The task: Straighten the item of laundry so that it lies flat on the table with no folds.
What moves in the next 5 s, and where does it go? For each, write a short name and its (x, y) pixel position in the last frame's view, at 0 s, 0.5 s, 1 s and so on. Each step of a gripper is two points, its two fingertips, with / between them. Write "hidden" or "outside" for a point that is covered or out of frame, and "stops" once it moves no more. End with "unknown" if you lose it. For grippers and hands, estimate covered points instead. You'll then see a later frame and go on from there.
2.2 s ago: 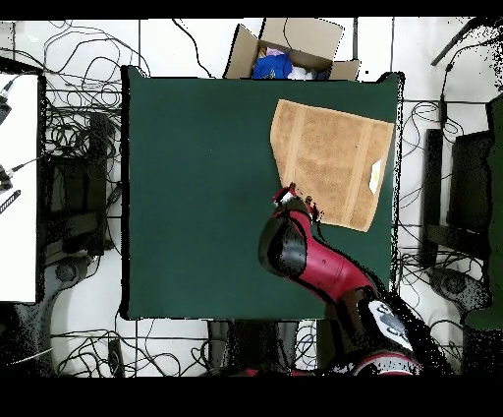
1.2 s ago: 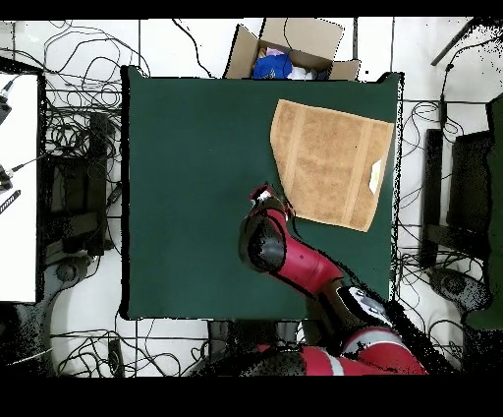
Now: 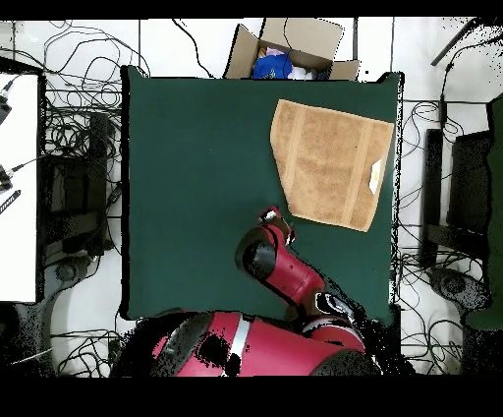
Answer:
gripper: (282, 211)/(290, 222) (290, 216)/(298, 226) (293, 217)/(301, 227) (289, 214)/(297, 224) (285, 212)/(293, 221) (275, 207)/(285, 215) (276, 200)/(287, 208) (283, 201)/(295, 208) (293, 212)/(304, 219) (300, 217)/(311, 225) (300, 214)/(310, 222)

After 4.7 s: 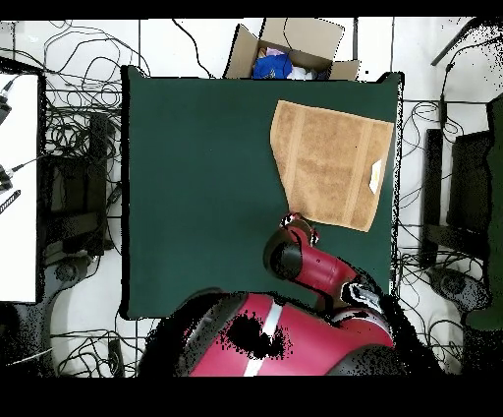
tan towel: (330, 163) (330, 163) (330, 162) (329, 159) (327, 147) stops
gripper: (300, 217)/(311, 225) (300, 213)/(310, 221) (300, 210)/(310, 218) (298, 202)/(307, 210) (278, 175)/(286, 183) (264, 177)/(272, 184) (262, 177)/(272, 185) (265, 177)/(275, 184) stops

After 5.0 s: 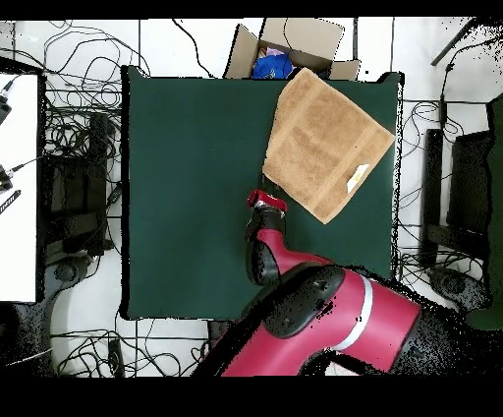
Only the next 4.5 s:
gripper: (264, 176)/(274, 181) (264, 175)/(275, 180) (266, 169)/(276, 174) (266, 166)/(277, 171) (271, 165)/(277, 168) (275, 166)/(275, 166) (276, 166)/(276, 166) (277, 166)/(277, 166) (277, 166)/(277, 166) (264, 168)/(264, 168)

